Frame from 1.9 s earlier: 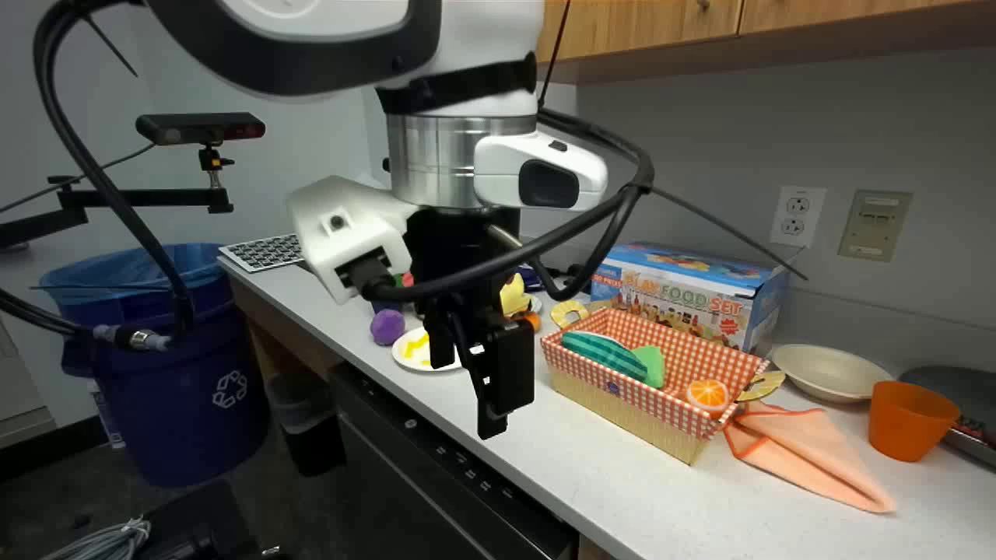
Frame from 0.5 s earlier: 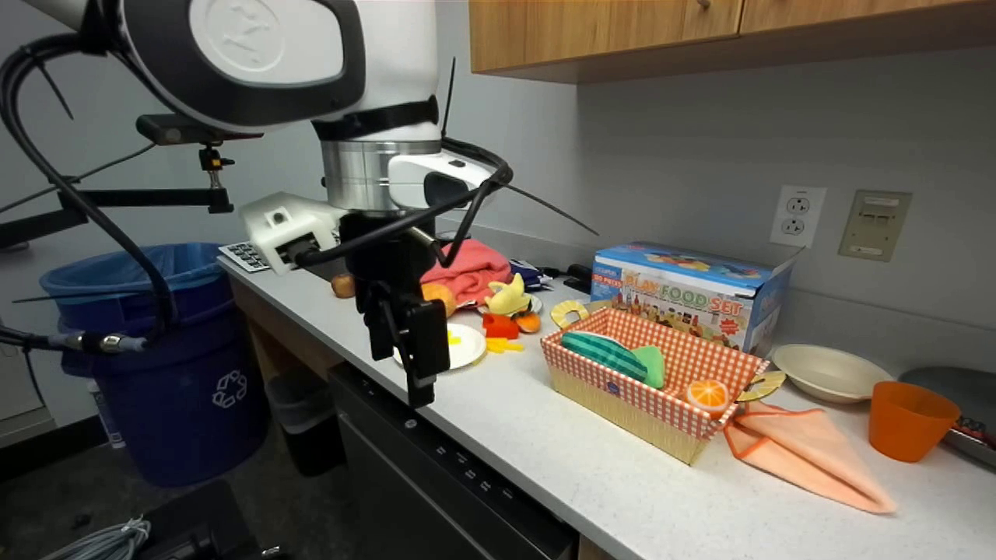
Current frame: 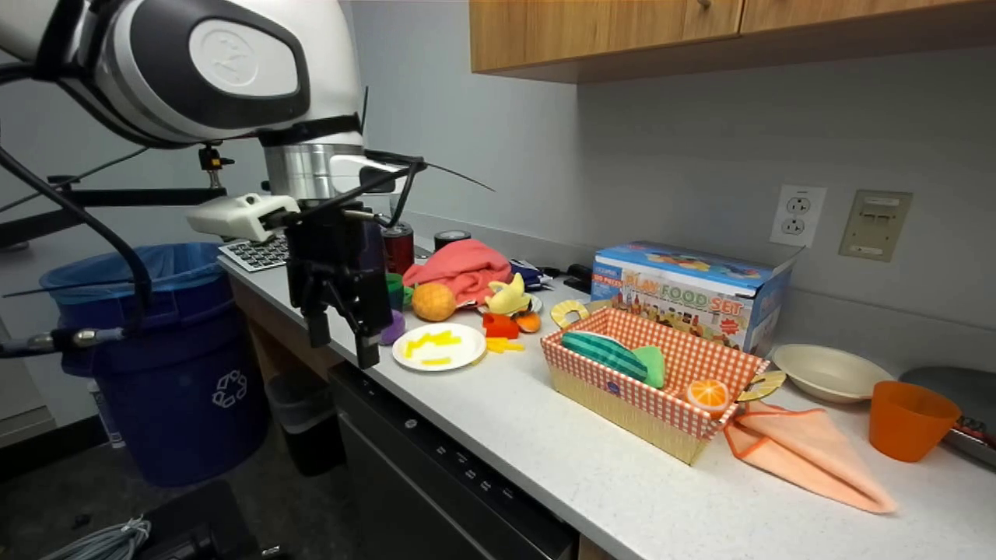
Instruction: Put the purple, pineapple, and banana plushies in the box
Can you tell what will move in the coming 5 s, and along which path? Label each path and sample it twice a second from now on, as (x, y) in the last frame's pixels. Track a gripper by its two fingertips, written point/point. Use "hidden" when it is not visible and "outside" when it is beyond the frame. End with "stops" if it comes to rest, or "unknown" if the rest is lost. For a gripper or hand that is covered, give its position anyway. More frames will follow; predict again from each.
gripper: (370, 363)/(326, 345) (323, 358)/(272, 353) (324, 358)/(272, 352) (355, 302)/(303, 304) (408, 250)/(359, 254) (413, 264)/(367, 264) (398, 279)/(354, 278) (399, 283)/(355, 281) (407, 291)/(365, 292) (411, 313)/(368, 314) (403, 325)/(379, 325)

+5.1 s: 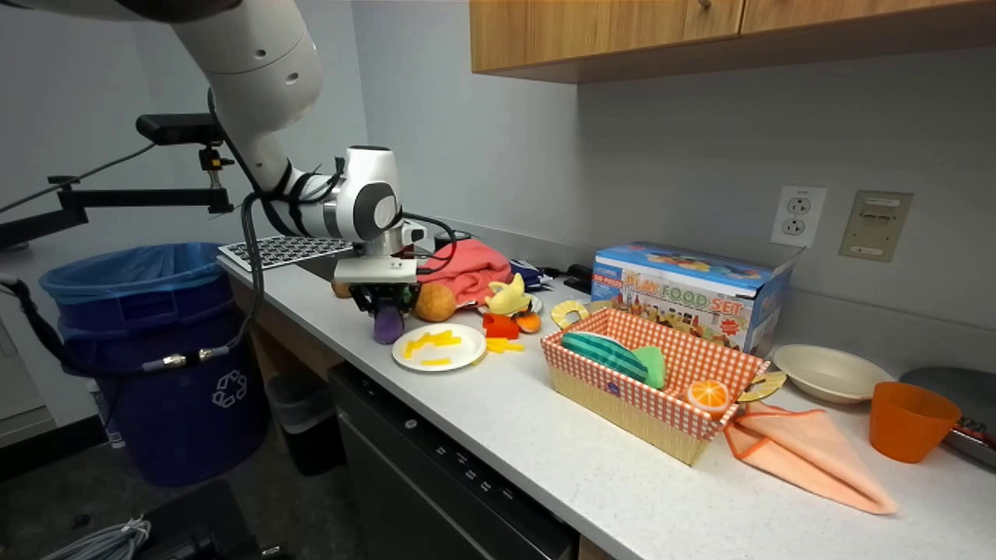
purple plush fruit: (388, 324) (395, 311) (403, 299) (408, 294) (468, 302) (566, 297) (612, 293) (643, 306) (669, 385) (672, 395) (672, 395)
gripper: (402, 324)/(381, 324) (400, 298)/(389, 298) (419, 294)/(408, 294) (417, 295)/(406, 295) (479, 303)/(468, 302) (575, 300)/(563, 298) (650, 283)/(638, 281) (655, 297)/(628, 289) (656, 291)/(618, 279) (615, 262)/(577, 255) (544, 231)/(504, 229)

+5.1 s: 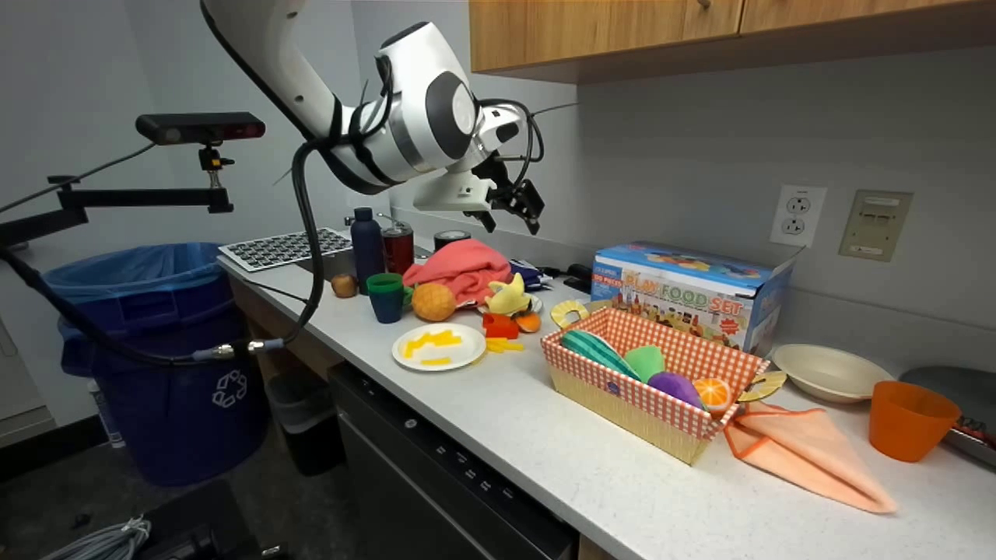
pineapple plush: (431, 302) (431, 302) (431, 302) (431, 302) (431, 302) (431, 302) (431, 302) (431, 298) (444, 281) (471, 257) (476, 244)
gripper: (534, 230)/(494, 229) (474, 232)/(433, 232) (473, 235)/(431, 235) (466, 237)/(425, 239) (450, 255)/(410, 259) (456, 272)/(418, 278) (450, 294)/(412, 300) (445, 292)/(428, 295) (452, 277)/(445, 278) (482, 247)/(475, 249) (501, 242)/(493, 243)

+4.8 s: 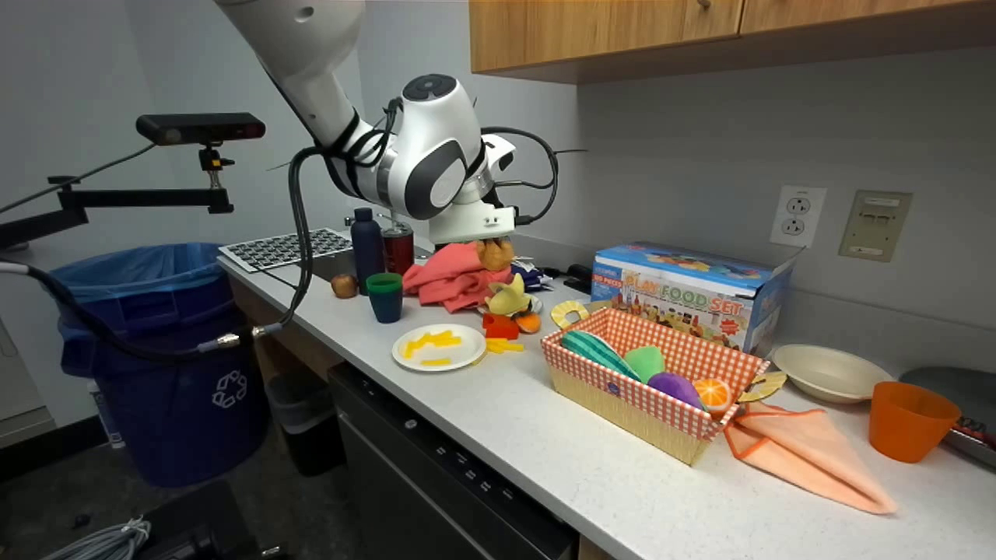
pineapple plush: (490, 252) (455, 233) (440, 264) (426, 298) (423, 305) (423, 305) (423, 305) (423, 305) (422, 306) (425, 305) (425, 291)
gripper: (498, 244)/(490, 245) (470, 222)/(447, 225) (421, 212)/(398, 216) (436, 219)/(425, 221) (440, 219)/(421, 222) (452, 231)/(412, 237) (449, 257)/(408, 262) (445, 278)/(405, 284) (439, 297)/(400, 301) (441, 305)/(413, 309) (435, 296)/(424, 297)

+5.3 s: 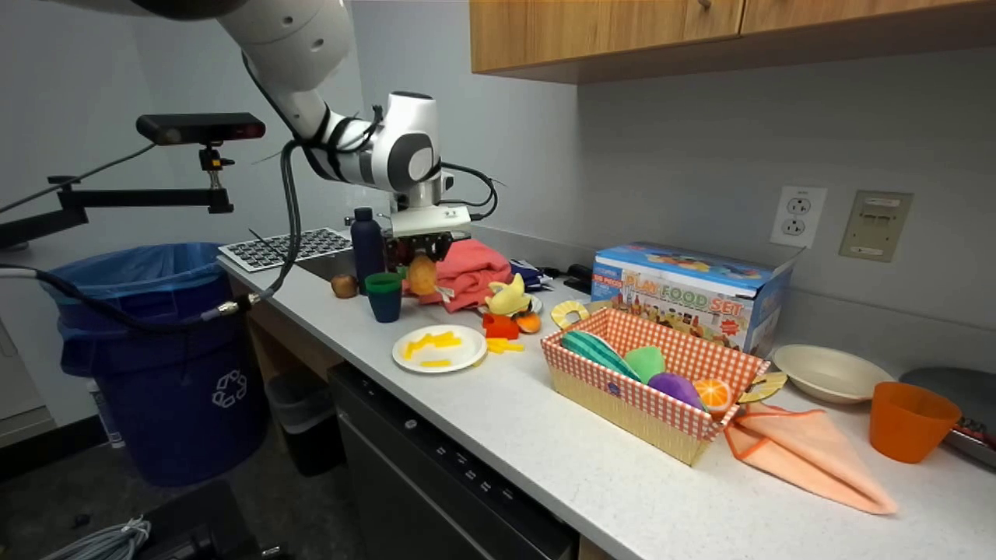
pineapple plush: (420, 275) (419, 252) (431, 254) (477, 262) (518, 267) (536, 269) (573, 275) (612, 282) (632, 287) (648, 292) (657, 350)
gripper: (427, 274)/(418, 275) (426, 251)/(416, 252) (430, 255)/(420, 257) (489, 267)/(478, 269) (539, 273)/(526, 276) (552, 275)/(539, 277) (581, 274)/(567, 275) (628, 286)/(615, 286) (654, 303)/(640, 303) (678, 294)/(635, 293) (683, 269)/(630, 272)

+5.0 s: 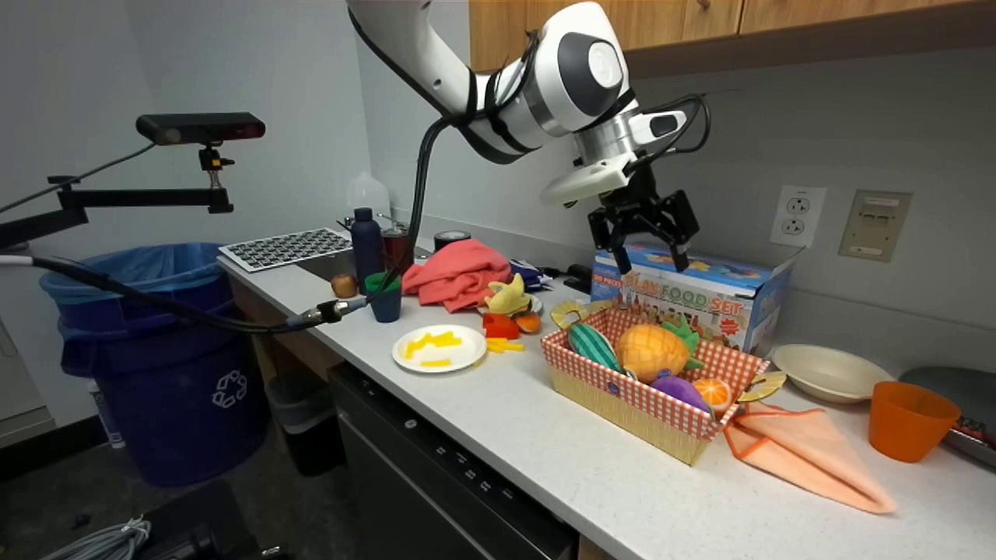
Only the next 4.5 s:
gripper: (683, 269)/(630, 272) (648, 248)/(601, 254) (579, 245)/(536, 245) (557, 248)/(515, 247) (558, 249)/(517, 249) (529, 266)/(490, 266) (528, 279)/(491, 278) (540, 290)/(504, 288) (528, 299)/(502, 297) (520, 296)/(513, 295)

